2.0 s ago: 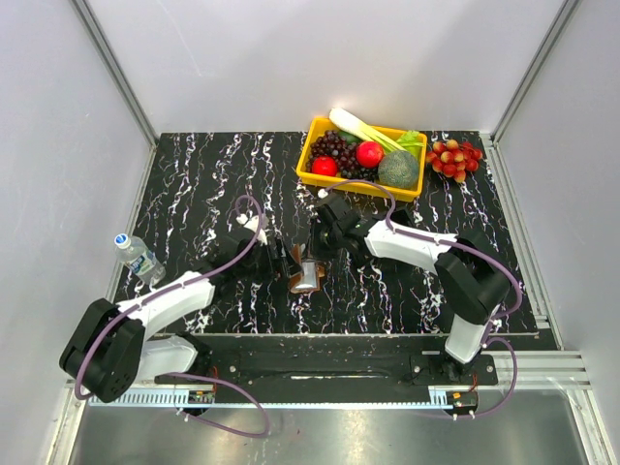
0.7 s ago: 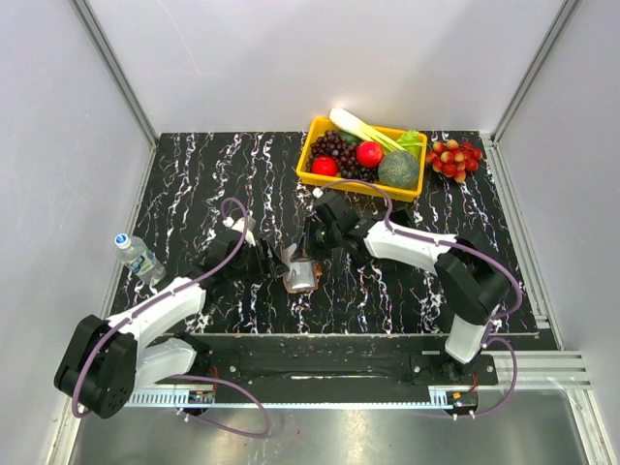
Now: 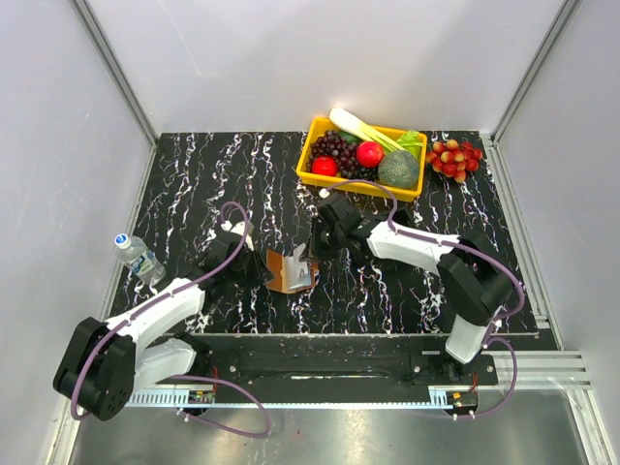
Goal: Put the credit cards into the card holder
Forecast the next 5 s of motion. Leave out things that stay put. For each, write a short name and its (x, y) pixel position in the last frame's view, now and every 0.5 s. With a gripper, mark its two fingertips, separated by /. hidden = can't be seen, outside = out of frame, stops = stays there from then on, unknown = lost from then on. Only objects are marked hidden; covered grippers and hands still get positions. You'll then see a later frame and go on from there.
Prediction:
silver credit card: (299, 258) (313, 259) (318, 261) (316, 262) (310, 262) (302, 264) (303, 267) stops
right gripper: (301, 256)/(303, 261) (314, 255)/(316, 260) (319, 256)/(321, 261) (317, 257)/(319, 262) (311, 258)/(313, 263) (302, 259)/(304, 264) (303, 262)/(305, 267) stops

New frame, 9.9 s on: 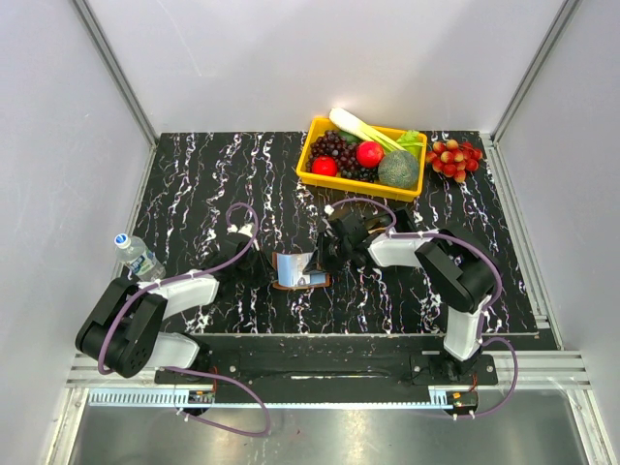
silver credit card: (301, 269) (297, 270) (299, 270) (299, 269) (295, 269) (290, 269) (288, 271) stops
right gripper: (303, 270)/(306, 274) (298, 271)/(301, 275) (299, 271)/(304, 275) (304, 273)/(308, 277) (301, 273)/(305, 277) (296, 272)/(300, 276) (301, 266)/(309, 271) (310, 258)/(323, 264) (336, 248)/(346, 253) (360, 239)/(369, 243) (355, 240)/(368, 243)

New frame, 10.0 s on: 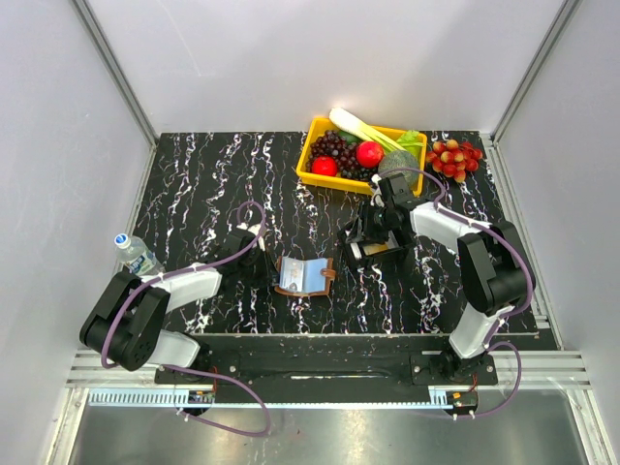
black card tray: (373, 240) (371, 241) (369, 241) (369, 241) (369, 241) (364, 244) stops
stack of white cards: (354, 245) (352, 245) (351, 245) (351, 245) (350, 245) (345, 245) (342, 245) stops
right gripper: (347, 241)/(360, 244) (347, 240)/(358, 243) (346, 238)/(357, 242) (346, 239)/(356, 243) (346, 240)/(354, 244) (348, 240)/(354, 243) (348, 239)/(356, 242) (346, 238)/(359, 242) (335, 237)/(352, 244) (332, 240)/(349, 245) (330, 242)/(345, 246)

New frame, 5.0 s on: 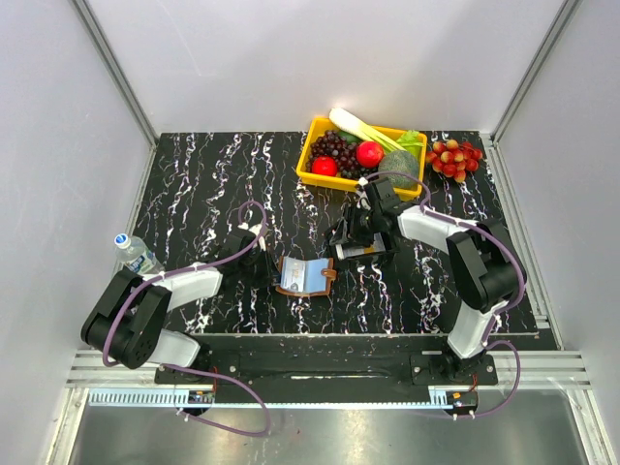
black card tray: (360, 242) (357, 243) (352, 244) (350, 245) (349, 245) (348, 246) stops
gold credit card: (365, 243) (362, 244) (358, 245) (356, 246) stops
stack of white cards: (338, 245) (336, 245) (333, 246) (329, 246) stops
right gripper: (329, 242)/(345, 246) (332, 241)/(343, 245) (335, 241)/(342, 244) (334, 242)/(340, 245) (331, 242)/(336, 245) (328, 243)/(334, 246) stops

